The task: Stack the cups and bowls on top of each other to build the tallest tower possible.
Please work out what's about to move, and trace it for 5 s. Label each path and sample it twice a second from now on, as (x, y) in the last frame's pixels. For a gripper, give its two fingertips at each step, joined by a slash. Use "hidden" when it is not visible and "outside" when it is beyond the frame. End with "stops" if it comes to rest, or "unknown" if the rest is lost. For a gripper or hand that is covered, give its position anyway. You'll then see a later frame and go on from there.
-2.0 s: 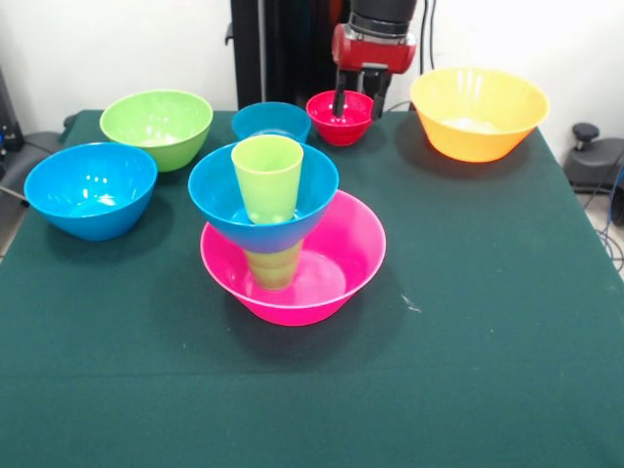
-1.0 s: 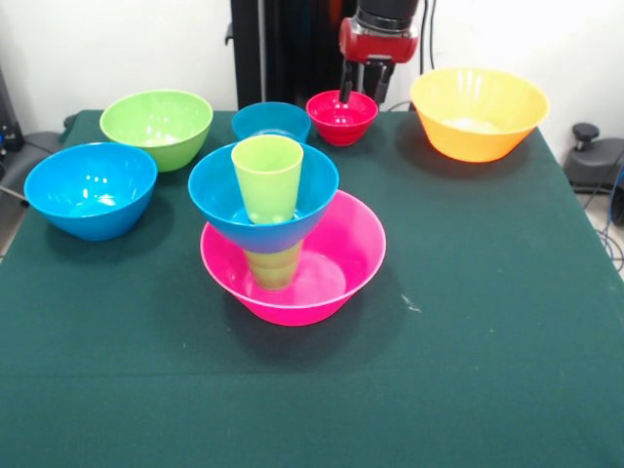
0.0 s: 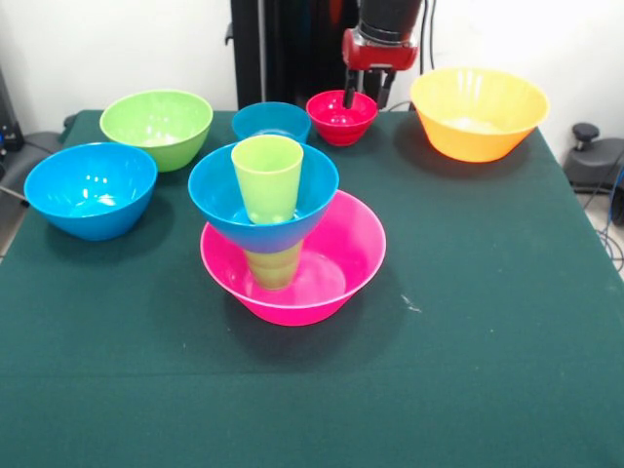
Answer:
small red bowl: (342, 117) (342, 117) (342, 117) (342, 117) (342, 117) (342, 117) (342, 117) (334, 118) (330, 120) (332, 112) (343, 95)
small blue bowl: (271, 130) (271, 130) (271, 130) (271, 130) (271, 130) (271, 130) (271, 130) (263, 131) (255, 132) stops
gripper: (378, 109)/(354, 108) (382, 105)/(357, 105) (378, 105)/(354, 104) (379, 109)/(355, 109) (378, 109)/(354, 109) (372, 107)/(348, 107) (373, 112)/(350, 112) (362, 118)/(362, 118) (360, 120)/(359, 120) (365, 109)/(365, 109) (379, 89)/(379, 89)

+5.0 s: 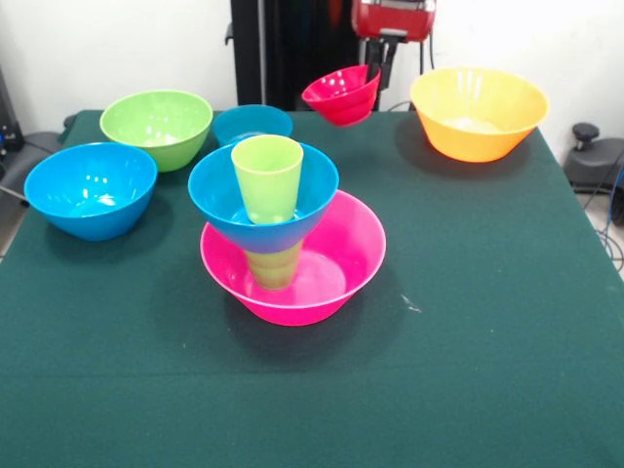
small red bowl: (343, 95) (354, 64) (343, 38) (333, 48) (293, 69) (255, 91) (254, 100) (264, 95) (260, 93) (259, 84) (255, 89)
gripper: (379, 89)/(379, 89) (392, 62)/(392, 62) (385, 32)/(385, 32) (384, 40)/(384, 40) (341, 71)/(341, 71) (290, 98)/(290, 98) (295, 108)/(295, 108) (307, 103)/(307, 103) (304, 102)/(304, 102) (305, 94)/(305, 94) (301, 95)/(301, 95)

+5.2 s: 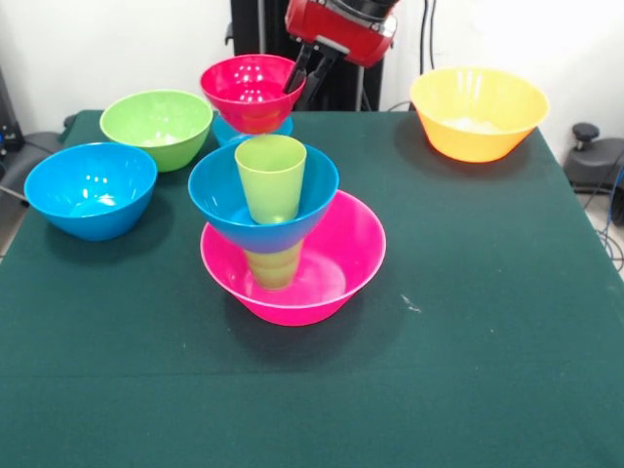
small red bowl: (253, 92) (255, 102) (257, 105) (257, 107) (256, 109) (256, 112) (259, 115) stops
gripper: (298, 103)/(298, 103) (298, 115)/(298, 115) (302, 117)/(302, 117) (302, 118)/(302, 118) (302, 119)/(302, 119) (303, 122)/(303, 122) (306, 123)/(306, 123) stops

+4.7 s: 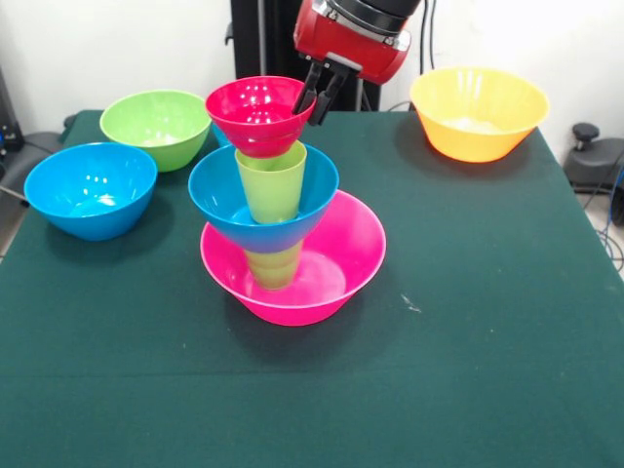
small red bowl: (260, 115) (261, 115) (262, 116) (262, 116) (262, 116) (262, 116) (262, 116) (266, 116) (270, 116) (274, 116) (274, 122)
gripper: (308, 123)/(308, 123) (309, 123)/(309, 123) (309, 124)/(309, 124) (309, 124)/(309, 124) (309, 124)/(309, 124) (309, 124)/(309, 124) (309, 124)/(309, 124) (309, 124)/(309, 124) (318, 124)/(318, 124) (321, 124)/(321, 124) (320, 131)/(320, 131)

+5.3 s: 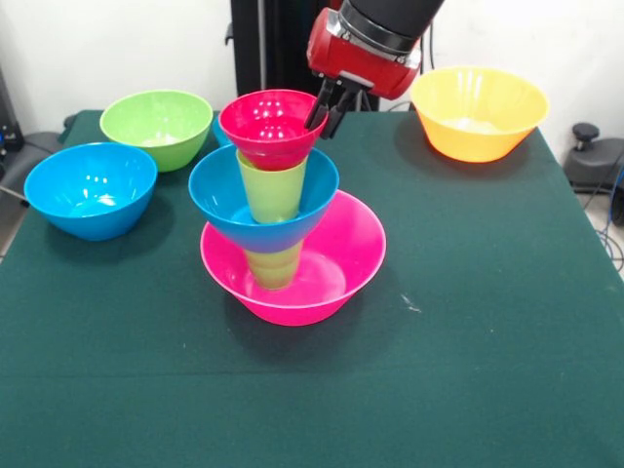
small red bowl: (273, 128) (273, 130) (273, 130) (272, 130) (270, 132) (268, 135) (265, 140) stops
gripper: (319, 137)/(319, 137) (319, 138)/(319, 138) (318, 138)/(318, 138) (317, 139)/(317, 139) (318, 142)/(318, 142) (315, 142)/(315, 142) (311, 150)/(311, 150) stops

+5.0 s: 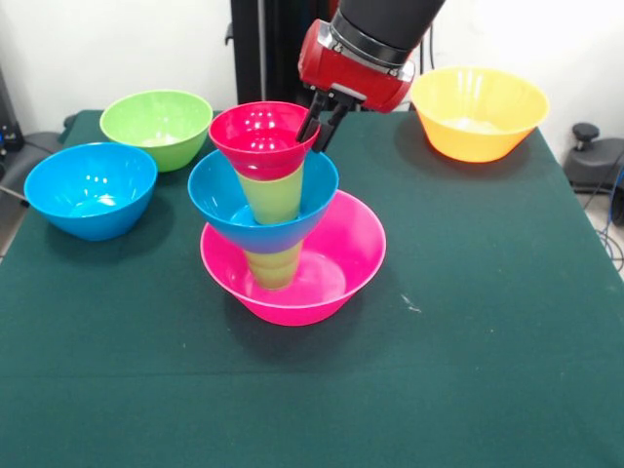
small red bowl: (265, 140) (265, 140) (265, 140) (266, 140) (266, 139) (266, 135) (266, 132) stops
gripper: (311, 150)/(311, 150) (311, 150)/(311, 150) (311, 150)/(311, 150) (312, 149)/(312, 149) (313, 148)/(313, 148) (313, 145)/(313, 145) (314, 140)/(314, 140) stops

